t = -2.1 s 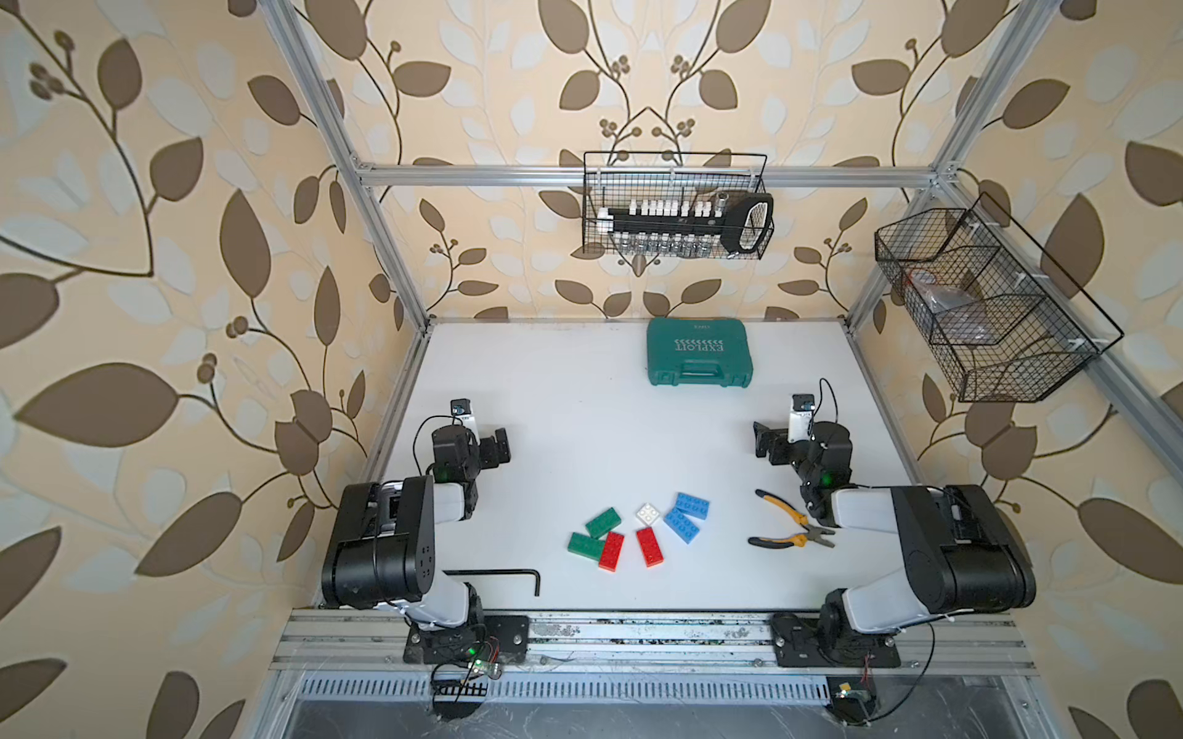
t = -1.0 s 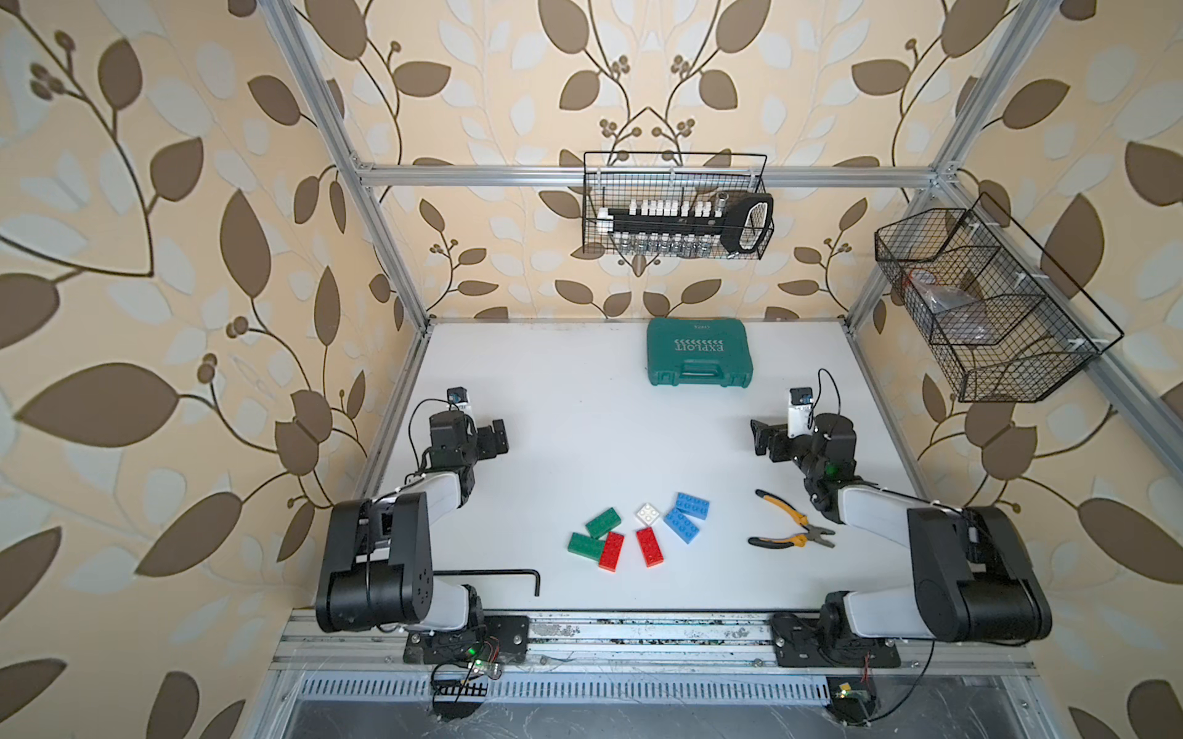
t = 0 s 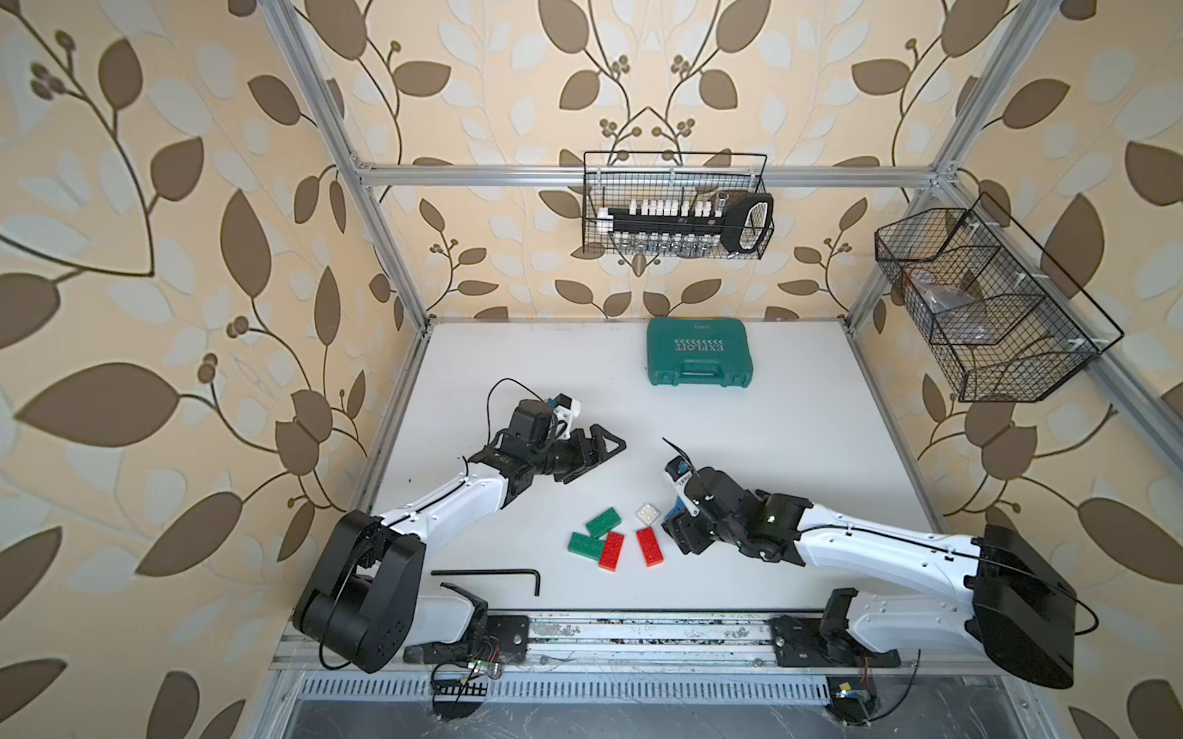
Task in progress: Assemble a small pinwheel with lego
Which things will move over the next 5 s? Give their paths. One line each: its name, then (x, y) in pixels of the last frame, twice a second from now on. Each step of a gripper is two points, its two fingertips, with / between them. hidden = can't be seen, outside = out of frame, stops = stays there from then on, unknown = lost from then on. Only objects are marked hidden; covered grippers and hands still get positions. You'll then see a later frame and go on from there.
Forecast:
blue lego brick: (680, 525) (680, 525) (678, 518) (658, 466) (634, 451) stops
blue lego brick: (691, 504) (691, 504) hidden (691, 504) (691, 504) (691, 504) (691, 504) (691, 504) (690, 503) (681, 488) (662, 456)
robot's left gripper: (599, 461)/(625, 445) (605, 468)/(632, 453) (602, 468)/(630, 453) (578, 451)/(602, 425) (579, 454)/(595, 426) (578, 465)/(595, 434) (616, 483)/(640, 459) (613, 480)/(638, 457) (606, 478)/(631, 454) (586, 462)/(606, 436) (588, 455)/(607, 429)
robot's right gripper: (665, 526)/(691, 505) (673, 529)/(692, 516) (675, 530)/(685, 523) (654, 466)/(662, 457) (622, 453)/(625, 444) (625, 461)/(629, 445) (666, 455)/(676, 430) (691, 511)/(697, 487) (689, 512)/(693, 498) (679, 484)/(682, 475) (659, 462)/(661, 453)

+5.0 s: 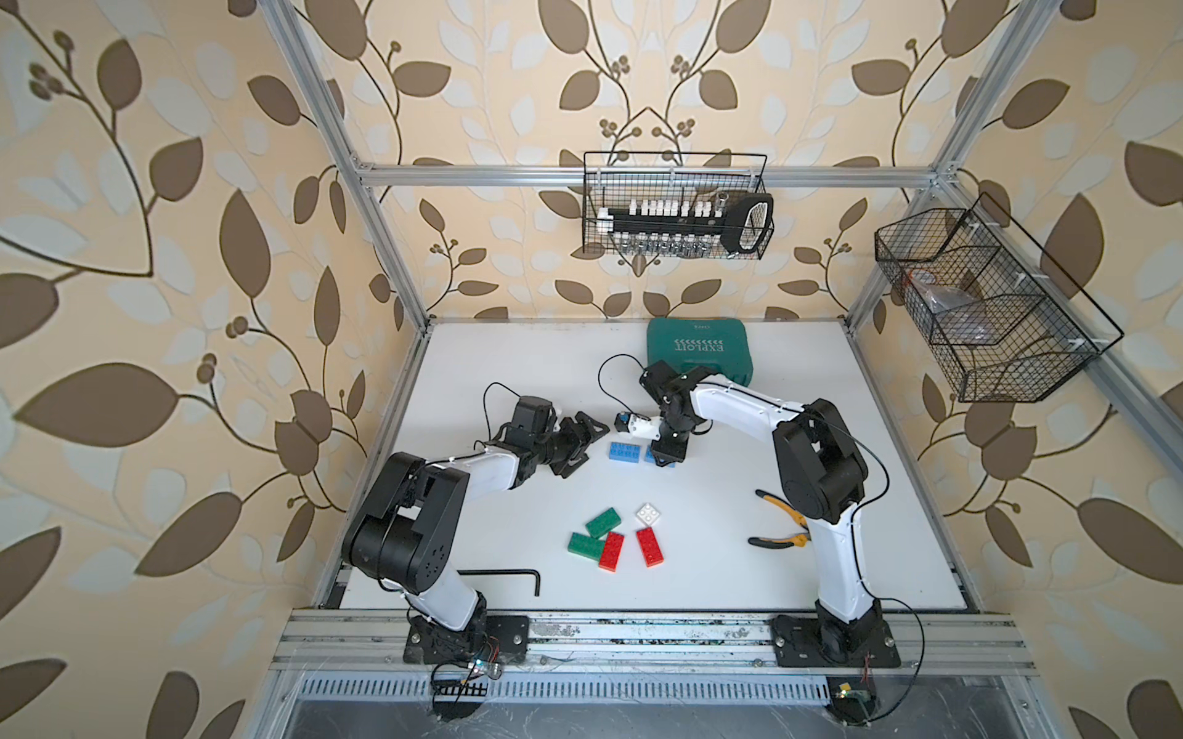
green lego brick: (603, 523) (603, 523) (603, 523) (603, 523) (603, 523) (602, 522) (604, 507) (623, 468) (651, 439) (645, 442) (642, 443)
robot's left gripper: (588, 455)/(607, 429) (581, 458)/(599, 431) (578, 461)/(599, 432) (541, 466)/(556, 434) (533, 489)/(545, 455) (533, 490)/(546, 457) (537, 490)/(550, 457) (560, 471)/(576, 441) (580, 439)/(597, 414) (590, 444)/(608, 420) (593, 443)/(611, 420)
robot's right gripper: (659, 462)/(661, 453) (653, 464)/(654, 456) (650, 471)/(655, 447) (619, 494)/(616, 463) (602, 542)/(595, 519) (602, 532)/(597, 513) (601, 522)/(597, 510) (626, 451)/(629, 441) (649, 444)/(653, 435) stops

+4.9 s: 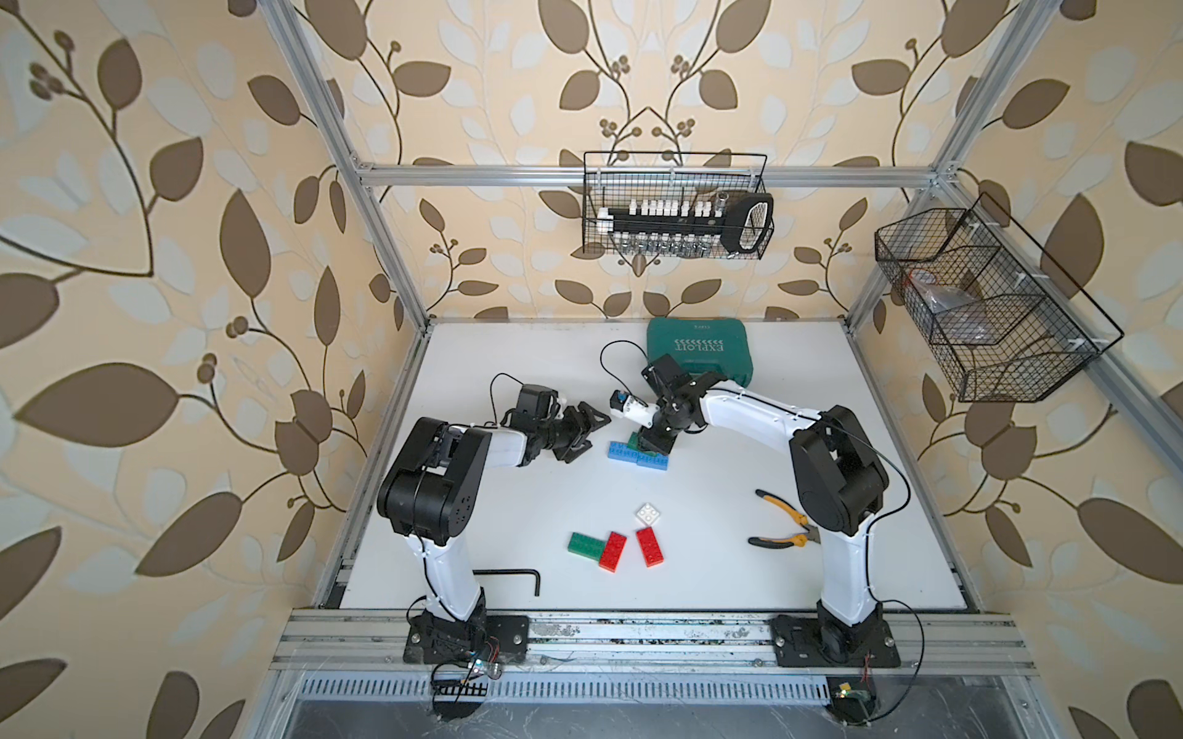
robot's left gripper: (592, 443)/(610, 420) (597, 443)/(614, 420) (601, 444)/(619, 423) (606, 447)/(625, 429) (594, 458)/(616, 437) (573, 486)/(602, 461) (568, 516)/(599, 488) (559, 576)/(587, 539) (562, 557)/(583, 528) (570, 560)/(586, 531) (576, 545)/(584, 531)
robot's right gripper: (640, 446)/(644, 438) (636, 445)/(640, 436) (639, 451)/(643, 442) (641, 452)/(644, 443) (644, 454)/(646, 444) (645, 461)/(646, 443) (649, 449)/(653, 426) (645, 481)/(656, 456) (649, 506)/(659, 480) stops

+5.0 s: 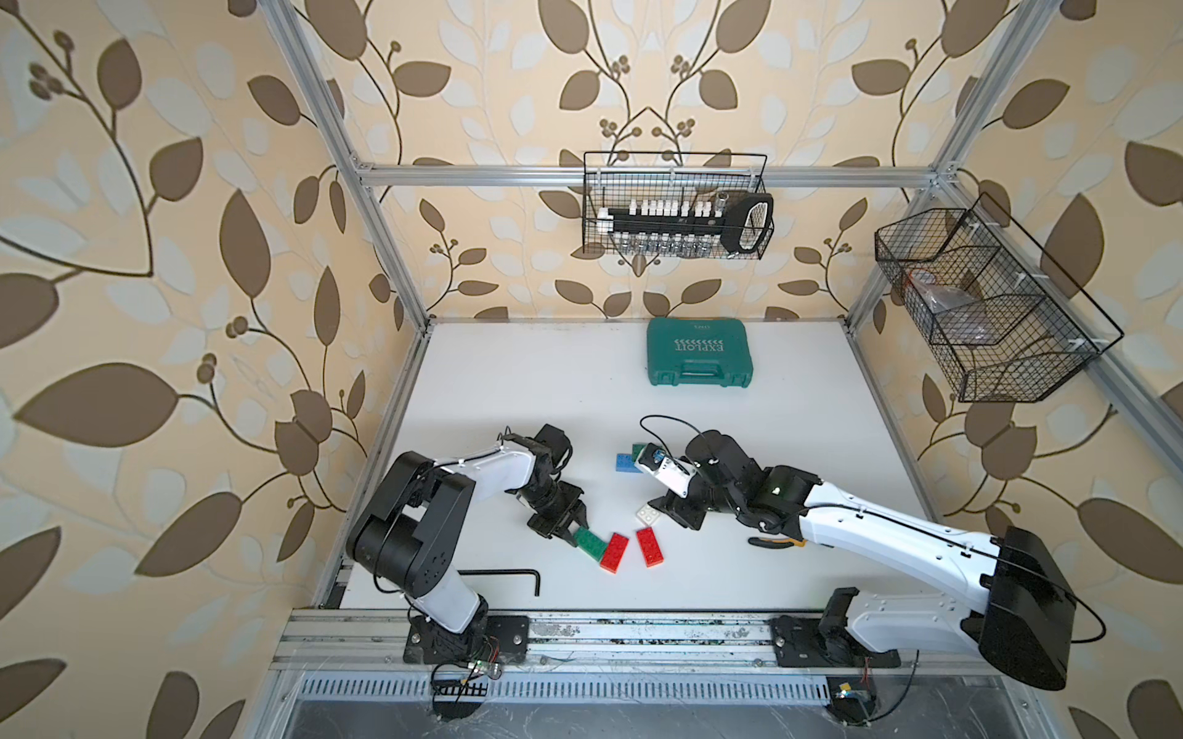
green lego brick: (588, 541) (582, 486) (590, 466) (606, 448) (616, 439) (621, 440) stops
robot's left gripper: (576, 543)/(585, 530) (575, 482)/(588, 475) (584, 450)/(598, 445) (599, 445)/(611, 439) (610, 430)/(623, 423) (616, 432)/(629, 426) (617, 439)/(629, 432) stops
robot's right gripper: (650, 503)/(662, 478) (646, 496)/(663, 483) (653, 485)/(670, 477) (654, 475)/(671, 467) (636, 445)/(642, 439) (617, 454)/(622, 448) (613, 454)/(618, 449) (613, 461)/(617, 456) (612, 457)/(616, 452) stops

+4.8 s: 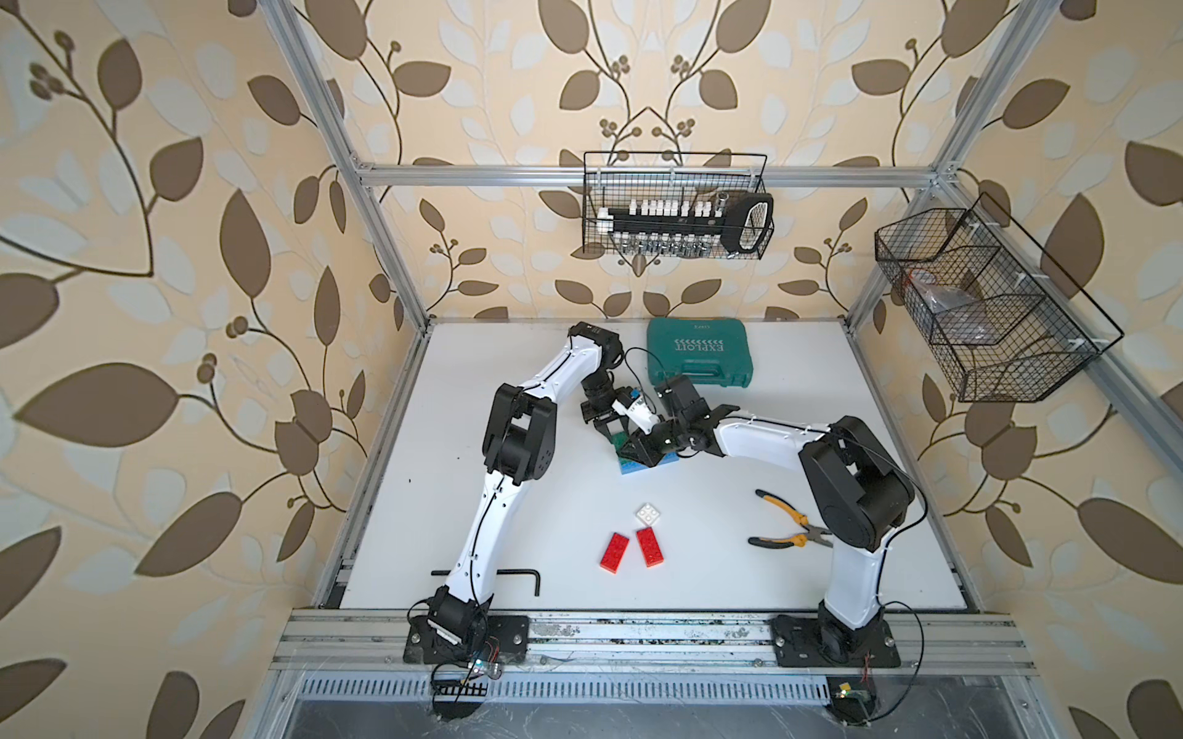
robot's left gripper: (617, 442)/(629, 437) (623, 443)/(635, 438) (625, 445)/(638, 440) (626, 445)/(639, 440) (627, 446)/(643, 439) (620, 446)/(649, 434) (583, 420)/(612, 407) (593, 526)/(634, 545) (596, 535)/(627, 552) (590, 555)/(622, 576) (562, 551)/(597, 568)
robot's right gripper: (619, 452)/(623, 447) (624, 454)/(628, 449) (626, 454)/(630, 450) (630, 457)/(634, 453) (635, 459)/(638, 456) (638, 460)/(641, 457) (633, 454)/(639, 449) (675, 505)/(687, 498) (677, 494)/(689, 491) (678, 481)/(689, 478) (686, 471)/(697, 468)

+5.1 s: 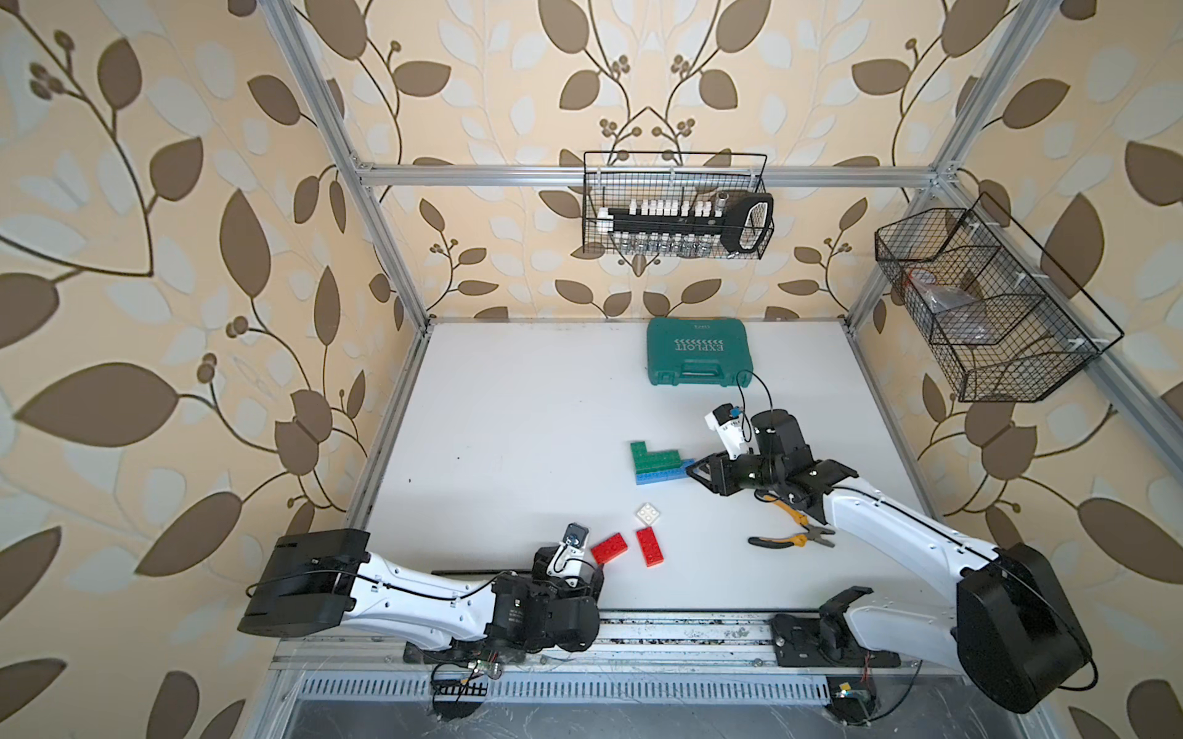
red lego brick: (608, 549) (608, 549) (610, 545) (615, 547) (619, 549) (614, 542) (604, 515) (622, 512) (631, 497) (638, 492) (645, 490)
robot's left gripper: (563, 549)/(600, 566) (574, 544)/(609, 562) (589, 536)/(619, 553) (600, 547)/(623, 559) (608, 555)/(631, 567) (598, 554)/(618, 563) (586, 521)/(601, 528) (613, 515)/(624, 524) (622, 495)/(631, 506) (632, 495)/(641, 505) (632, 490)/(642, 499)

